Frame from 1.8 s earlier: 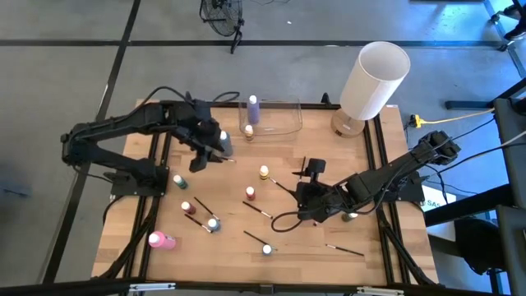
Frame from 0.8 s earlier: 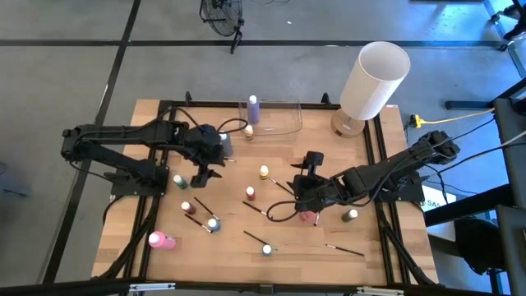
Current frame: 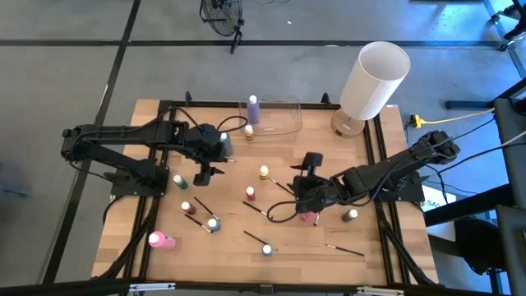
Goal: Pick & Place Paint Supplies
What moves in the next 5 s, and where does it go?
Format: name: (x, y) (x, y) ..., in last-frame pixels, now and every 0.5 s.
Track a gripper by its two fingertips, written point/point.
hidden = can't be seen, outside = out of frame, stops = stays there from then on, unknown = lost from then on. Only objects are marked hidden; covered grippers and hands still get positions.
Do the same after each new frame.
robot's left gripper: (227, 162)/(224, 173) (228, 162)/(226, 172) (230, 163)/(227, 173) (237, 165)/(234, 175) (237, 160)/(236, 169) (239, 163)/(237, 172) (236, 162)/(234, 172) (239, 163)/(236, 172) (239, 161)/(236, 170) (238, 162)/(235, 171) (236, 157)/(235, 166)

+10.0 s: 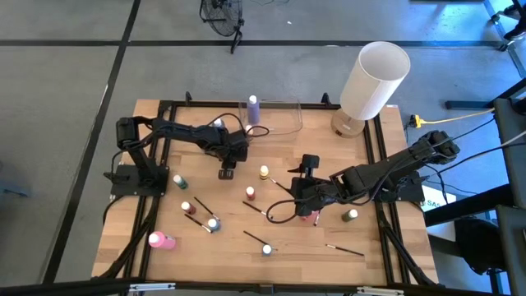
thin black paintbrush: (220, 158) (219, 160) (219, 166) hidden hidden (206, 134) (206, 133) (204, 132) stops
robot's left gripper: (234, 164)/(233, 167) (234, 166)/(234, 166) (238, 168)/(238, 168) (239, 166)/(239, 166) (234, 149)/(234, 149) (215, 129)/(215, 129) (202, 123)/(202, 123) (199, 117)/(199, 117) (199, 119)/(199, 119) stops

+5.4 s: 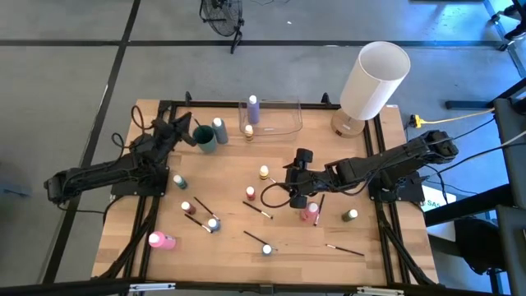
robot's left gripper: (191, 112)/(191, 112) (197, 118)/(197, 118) (197, 118)/(199, 120) (199, 118)/(202, 123) (207, 134)/(208, 140) (207, 127)/(209, 132) (209, 130)/(211, 135) (211, 127)/(214, 138) (211, 124)/(215, 135) (212, 121)/(217, 130) (212, 119)/(217, 129)

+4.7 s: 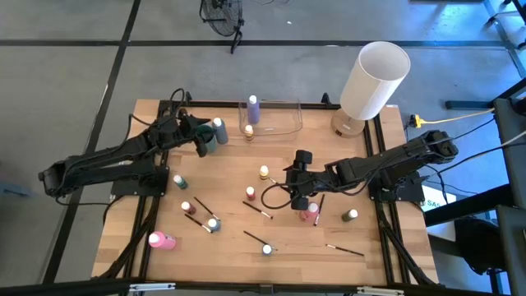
robot's left gripper: (211, 120)/(217, 130) (212, 119)/(217, 129) (213, 121)/(218, 131) (216, 126)/(221, 141) (214, 123)/(220, 138) (215, 124)/(220, 139) (214, 124)/(220, 139) (207, 116)/(216, 127) (210, 112)/(219, 124) stops

